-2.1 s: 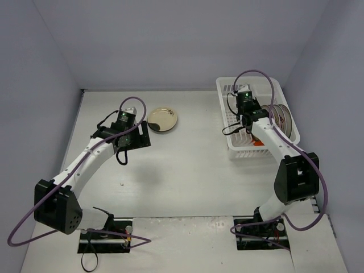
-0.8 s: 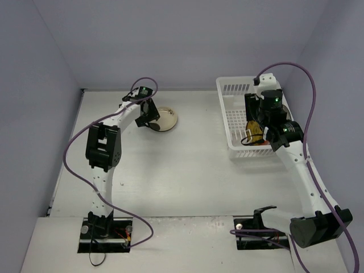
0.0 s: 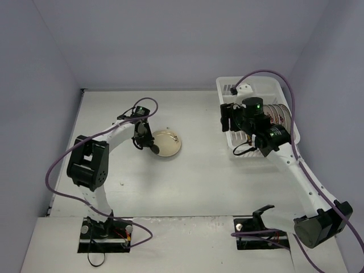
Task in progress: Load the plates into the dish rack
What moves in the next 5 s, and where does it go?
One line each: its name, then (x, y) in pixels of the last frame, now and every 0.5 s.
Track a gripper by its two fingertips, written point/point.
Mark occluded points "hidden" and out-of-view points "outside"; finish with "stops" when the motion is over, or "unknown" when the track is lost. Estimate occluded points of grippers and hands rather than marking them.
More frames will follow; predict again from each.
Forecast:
beige plate with dark patch: (166, 143) (166, 156) (166, 156) (165, 156) (165, 155) (176, 133) (221, 119) hidden (250, 123) (251, 129) (250, 130)
robot's left gripper: (149, 146)/(152, 145) (147, 164)/(156, 162) (141, 164)/(151, 162) (138, 165)/(148, 162) (136, 166)/(146, 164) (134, 167)/(144, 164) (132, 164)/(142, 162) (132, 164)/(142, 162) (128, 165)/(143, 163) stops
robot's right gripper: (221, 120)/(237, 116) (189, 142)/(201, 140) (177, 157)/(186, 155) (178, 155)/(183, 154) (178, 150)/(181, 150) (185, 129)/(188, 128) (236, 99)/(239, 98) (262, 109)/(265, 107) (257, 115)/(259, 114) (253, 119)/(256, 117) (245, 124)/(257, 118)

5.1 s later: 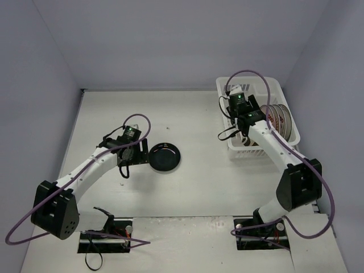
black plate: (164, 157) (164, 157) (169, 156) (173, 145) (179, 138) (191, 131) (238, 107) (240, 115) (241, 118) (242, 121) (244, 127)
robot's left gripper: (129, 163)/(146, 161) (141, 160)/(152, 157) (154, 157)/(156, 156) (156, 144)/(158, 144) (161, 139)/(162, 138) (152, 142)/(164, 138) (123, 151)/(141, 148) (117, 154)/(136, 152) stops
robot's right gripper: (246, 120)/(259, 114) (243, 111)/(263, 108) (232, 125)/(249, 122) (210, 127)/(224, 125) (190, 134)/(199, 132) (200, 125)/(202, 125) (252, 104)/(255, 103) (256, 113)/(258, 112) (254, 117)/(256, 116) (253, 117)/(256, 116) (251, 122)/(253, 121)

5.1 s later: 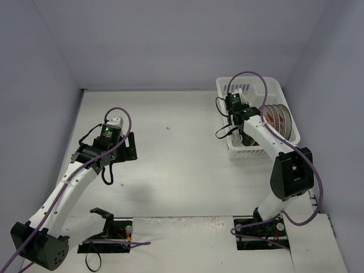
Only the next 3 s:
robot's left gripper: (115, 156)/(135, 154) (114, 157)/(134, 154) (110, 147)/(131, 145) (99, 143)/(121, 141) (80, 151)/(104, 148) (69, 161)/(99, 155) (69, 162)/(99, 156)
robot's right gripper: (251, 123)/(253, 122) (243, 127)/(249, 125) (243, 110)/(264, 108) (268, 116)/(300, 117) (275, 137)/(306, 137) (275, 143)/(305, 142) (276, 145)/(307, 144)

